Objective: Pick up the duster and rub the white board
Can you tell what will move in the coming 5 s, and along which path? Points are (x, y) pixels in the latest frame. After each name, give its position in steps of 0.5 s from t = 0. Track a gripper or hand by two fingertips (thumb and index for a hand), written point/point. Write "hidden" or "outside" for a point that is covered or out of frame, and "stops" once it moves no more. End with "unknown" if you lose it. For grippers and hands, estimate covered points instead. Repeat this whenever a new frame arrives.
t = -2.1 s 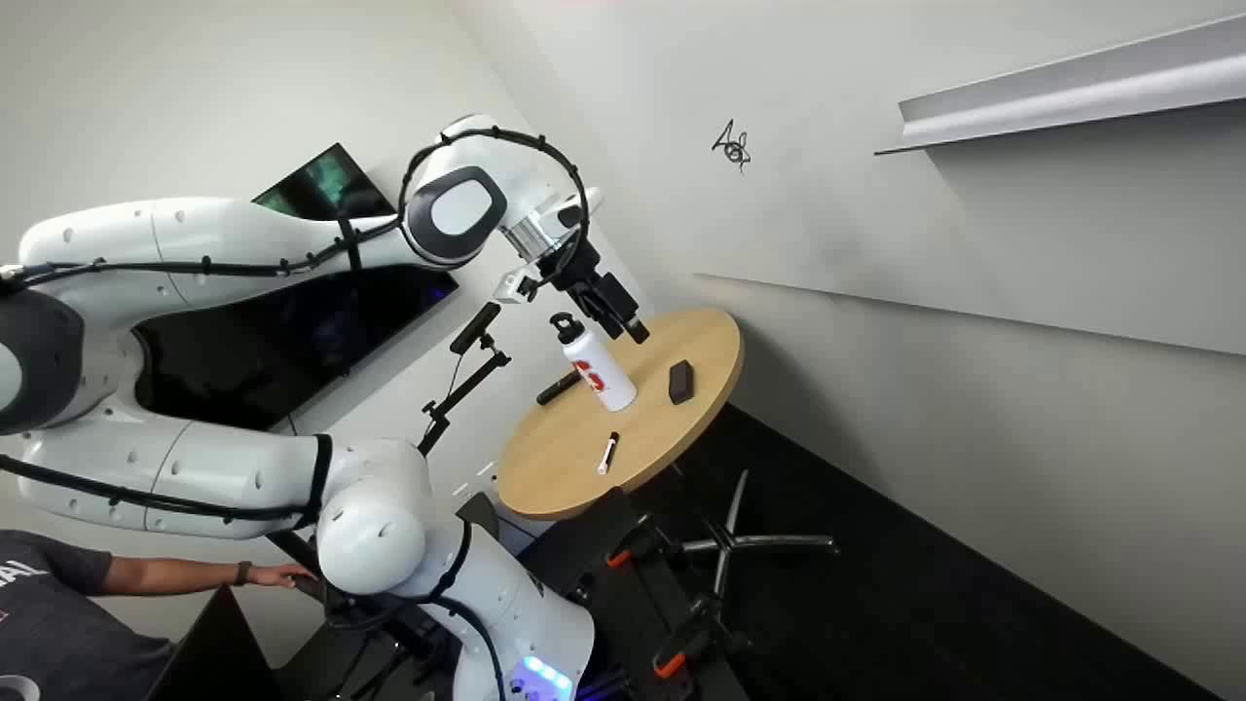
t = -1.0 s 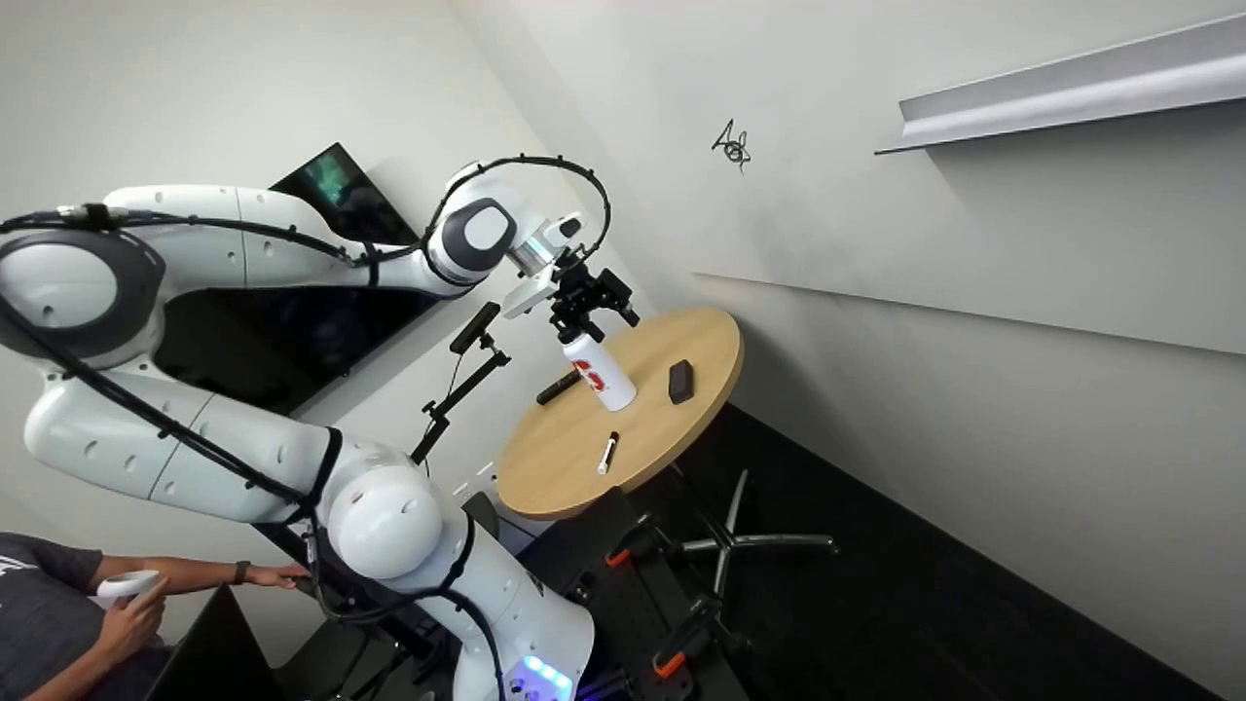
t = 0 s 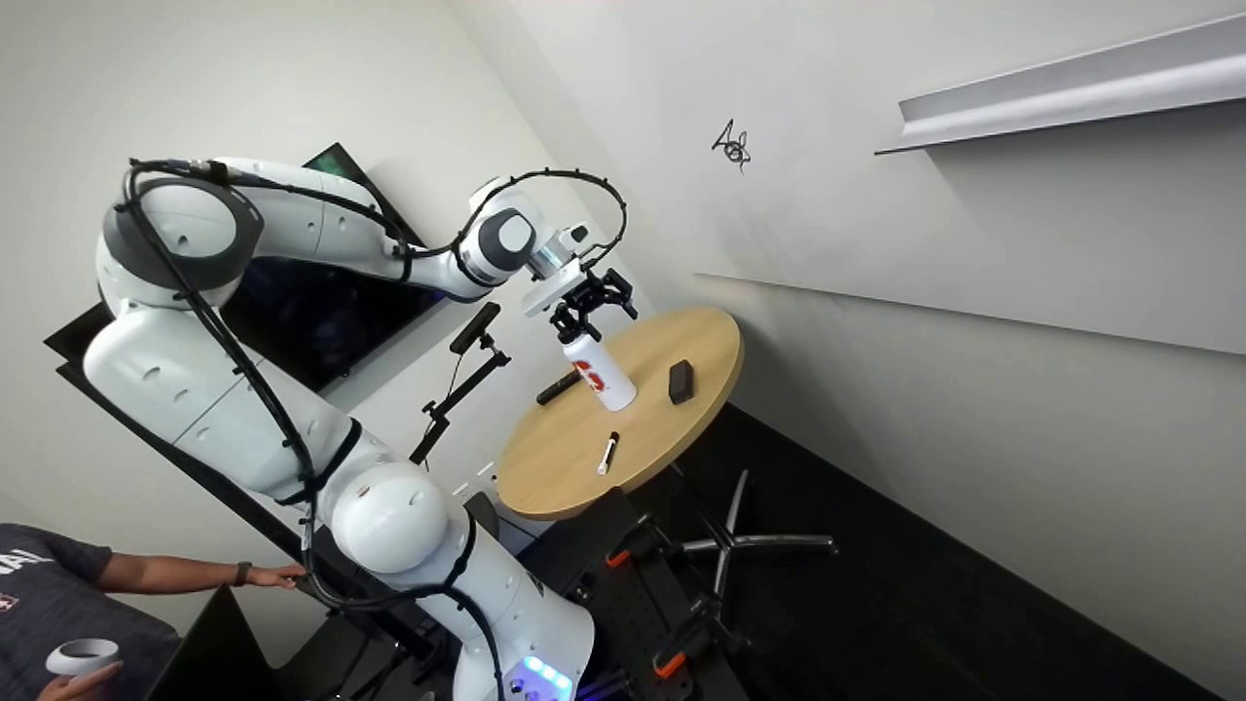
black duster: (681, 382) (681, 382) (681, 382) (681, 382) (681, 382) (682, 382) (682, 382) (683, 382) (679, 369) (668, 340) (657, 310)
human hand on the left: (72, 672)/(121, 664) (122, 675)/(155, 675) (128, 677)/(162, 676) (62, 683)/(100, 678) (43, 683)/(81, 678) (52, 682)/(89, 676) (50, 683)/(86, 678) (48, 685)/(83, 681) outside outside outside
gripper: (635, 317)/(602, 338) (651, 324)/(619, 345) (675, 340)/(643, 359) (680, 352)/(647, 369) (677, 361)/(645, 378) (683, 367)/(651, 385) (692, 367)/(660, 383) (695, 373)/(673, 384) (693, 371)/(675, 381) (679, 329)/(664, 343) (662, 294)/(650, 311)

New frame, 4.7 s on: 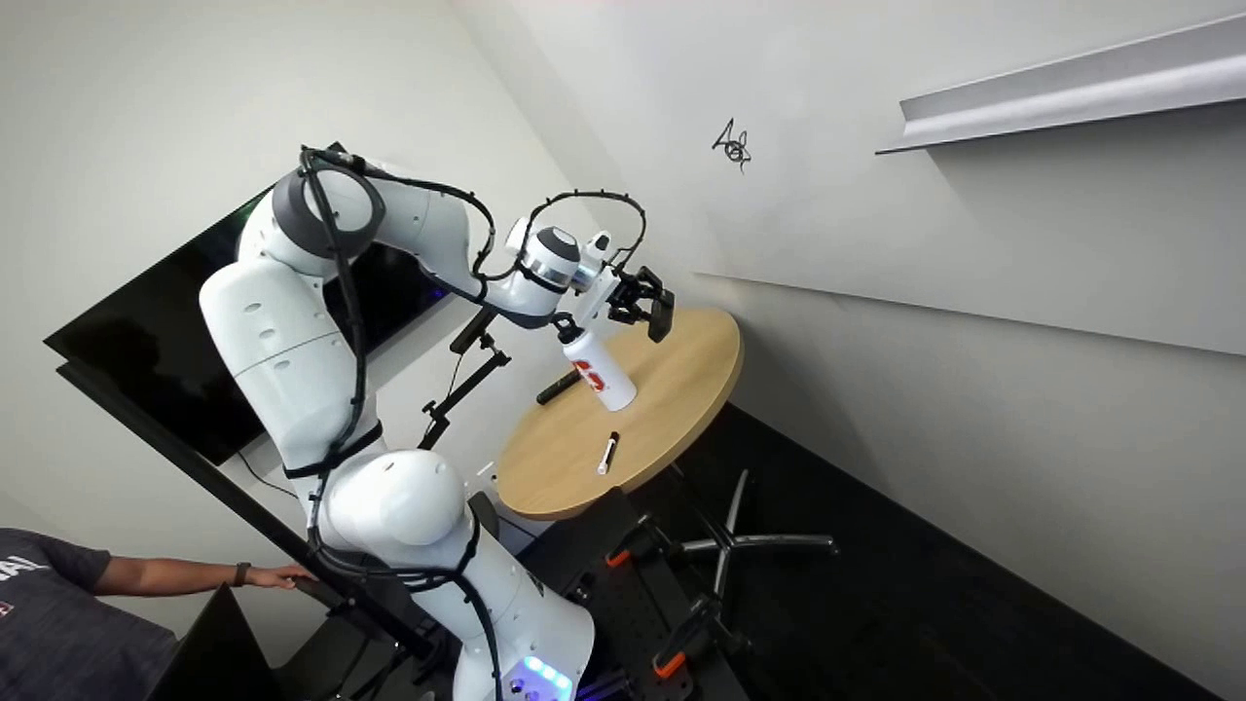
black duster: (660, 315) (655, 304) (666, 240) (673, 187) (679, 172) (683, 161) (682, 153) (690, 146) (693, 145) (693, 143) (709, 146)
human hand on the left: outside (19, 643)/(56, 635) (6, 658)/(27, 658) (6, 622)/(29, 618) (12, 632)/(38, 631) (17, 644)/(47, 645) (22, 653)/(52, 653) (16, 635)/(44, 629) (7, 645)/(29, 640) (7, 681)/(29, 679) outside
gripper: (670, 304)/(656, 320) (663, 294)/(651, 311) (673, 226)/(664, 243) (679, 172)/(673, 187) (680, 168)/(673, 182) (690, 153)/(681, 165) (686, 146)/(676, 157) (696, 137)/(685, 146) (696, 139)/(685, 148) (698, 135)/(686, 142) (714, 141)/(701, 146)

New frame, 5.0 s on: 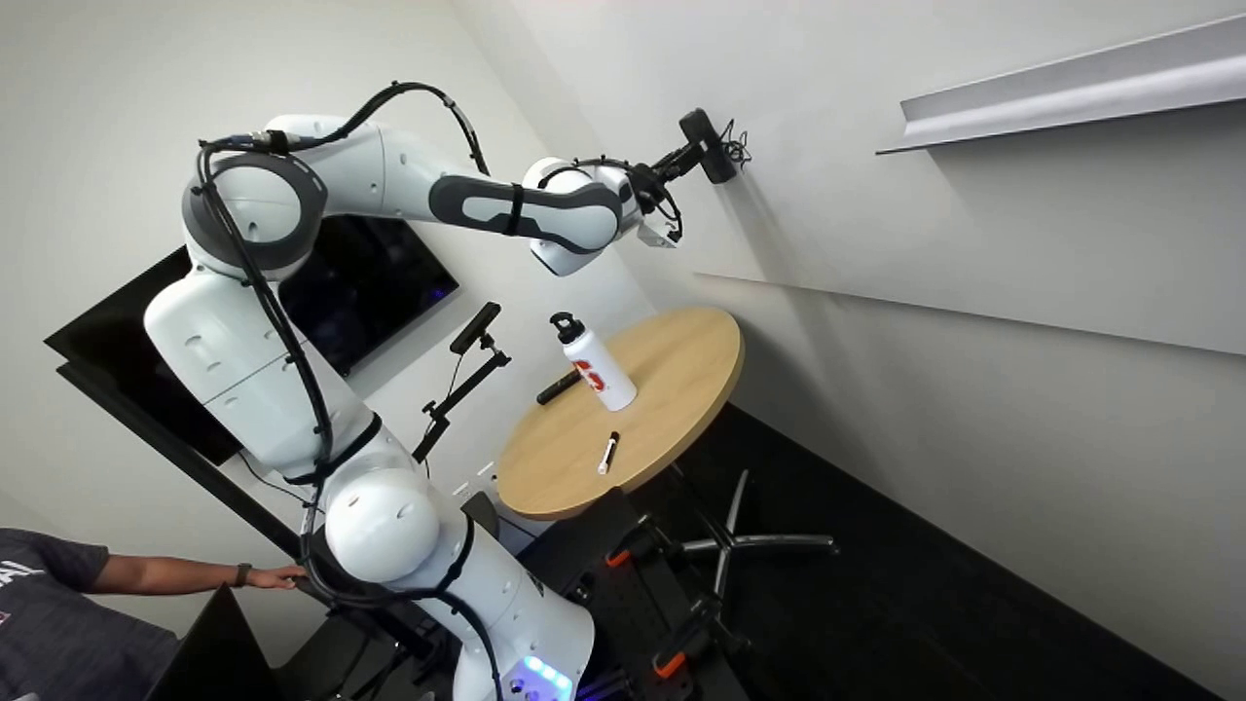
black duster: (709, 146) (725, 141) (748, 130) (755, 125) (722, 138) (711, 192) (689, 269) (685, 291) (678, 333) (662, 381) (655, 393)
human hand on the left: outside outside outside outside outside outside outside outside (23, 664)/(56, 668) (68, 623)/(106, 625) (101, 604)/(138, 606)
gripper: (714, 141)/(701, 146) (732, 137)/(719, 140) (754, 125)/(742, 126) (765, 121)/(752, 120) (731, 135)/(715, 137) (725, 190)/(708, 193) (698, 266)/(680, 270) (698, 290)/(678, 295) (688, 327)/(667, 331) (674, 380)/(655, 385) (660, 387)/(642, 394)

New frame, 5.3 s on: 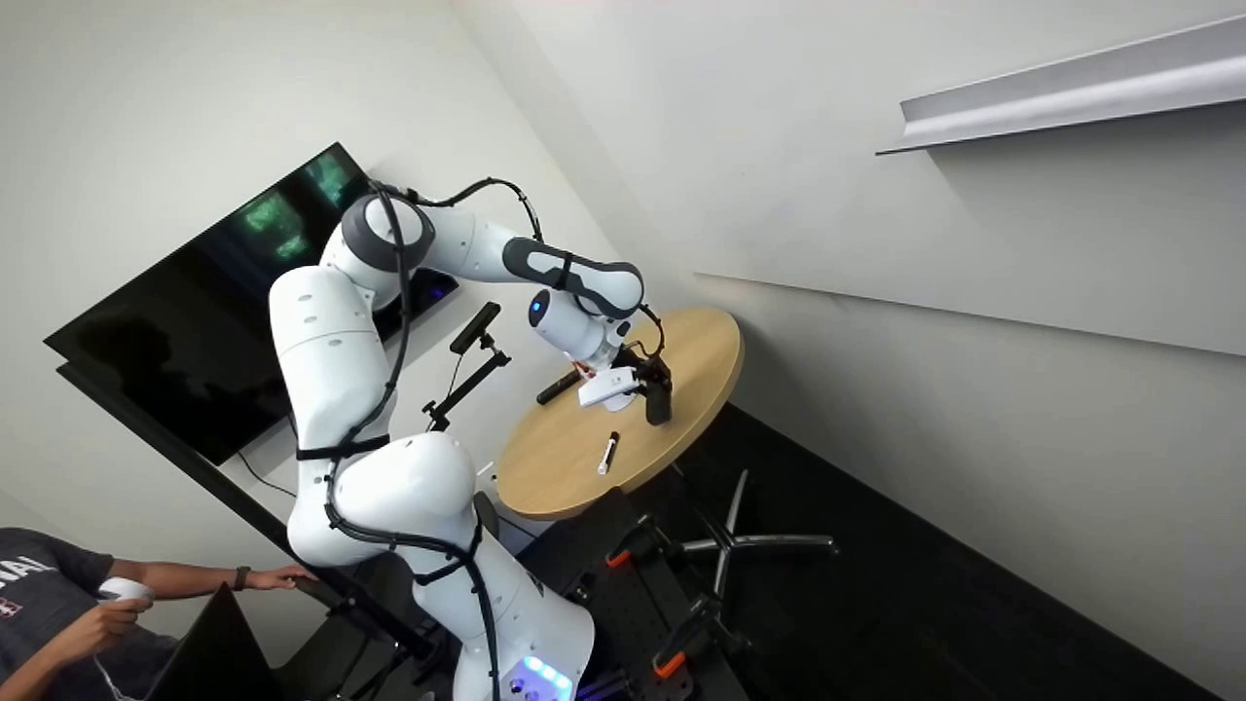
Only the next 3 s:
human hand on the left: (113, 600)/(152, 604) (81, 590)/(122, 590) (53, 582)/(95, 578) outside outside outside (16, 664)/(53, 654)
gripper: (666, 390)/(649, 397) (672, 407)/(652, 415) (670, 402)/(639, 415) (653, 384)/(622, 399) (637, 369)/(606, 384) stops

